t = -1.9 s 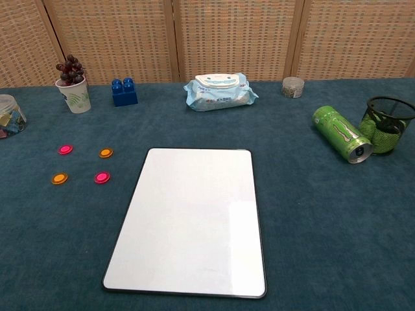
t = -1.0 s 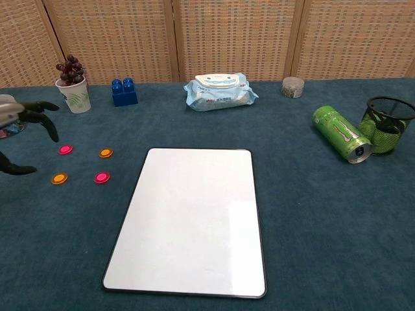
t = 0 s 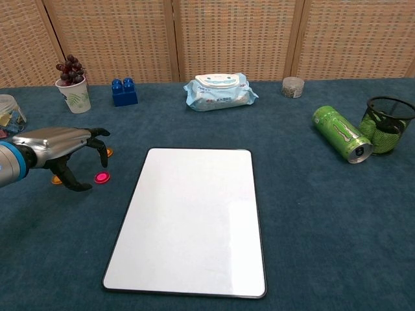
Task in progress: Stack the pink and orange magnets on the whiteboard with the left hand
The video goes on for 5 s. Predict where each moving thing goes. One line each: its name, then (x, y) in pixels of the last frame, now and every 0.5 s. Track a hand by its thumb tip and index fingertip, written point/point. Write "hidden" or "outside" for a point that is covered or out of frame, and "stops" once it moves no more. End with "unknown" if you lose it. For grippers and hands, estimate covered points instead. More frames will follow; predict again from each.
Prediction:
pink round magnet: (102, 178) (101, 180) (115, 173) (144, 176) (156, 181) stops
orange round magnet: (60, 178) (60, 178) (60, 178) hidden hidden (60, 178) (60, 178) (60, 178) (60, 178) (78, 165) (132, 170)
left robot hand: (91, 187)/(105, 166) (94, 187)/(102, 171) (108, 178)/(114, 165) (134, 185)/(151, 150) (106, 182)/(124, 149) (55, 176)/(68, 158) (47, 181)/(60, 163) (55, 185)/(67, 168) (58, 187)/(68, 173) (77, 173)/(85, 161) (130, 178)/(139, 166)

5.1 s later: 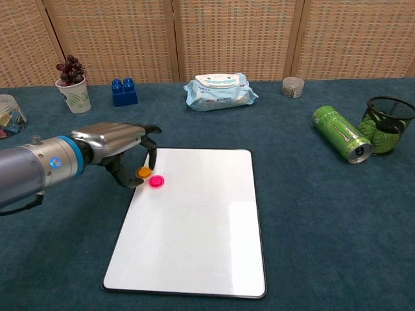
orange round magnet: (144, 172) (156, 178) stops
pink round magnet: hidden (65, 150) hidden (65, 150) (65, 150) (65, 150) (65, 150) (64, 150) (74, 143) (117, 147) (149, 161)
left robot hand: (143, 181)/(152, 168) (156, 186)/(163, 173) (152, 186)/(171, 151) (82, 141)/(97, 115) (53, 146)/(62, 130) (60, 151)/(68, 136) (64, 156)/(71, 141) (64, 158)/(69, 145) (74, 150)/(78, 138) (117, 154)/(123, 141) (148, 170)/(154, 156)

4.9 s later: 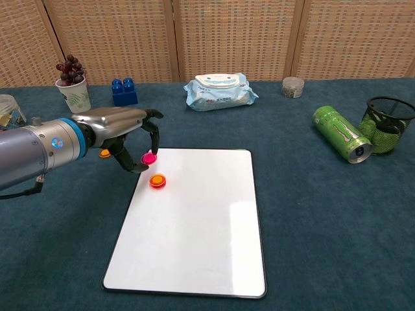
pink round magnet: (149, 158) (149, 173) (156, 178) stops
orange round magnet: (106, 153) hidden hidden (106, 153) (106, 153) (106, 153) (106, 153) (105, 153) (124, 151) (143, 159) (154, 170)
left robot hand: (148, 167)/(154, 153) (148, 181)/(155, 167) (154, 186)/(161, 172) (132, 167)/(149, 135) (109, 157)/(123, 131) (104, 156)/(113, 140) (105, 159)/(112, 144) (104, 160)/(109, 148) (122, 158)/(128, 146) (141, 166)/(148, 153) (151, 178)/(159, 164)

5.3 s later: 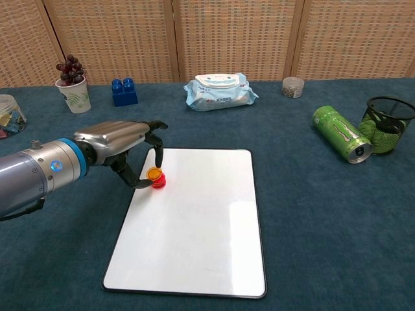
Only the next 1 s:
left robot hand: (152, 182)/(158, 167) (131, 172)/(155, 115) outside

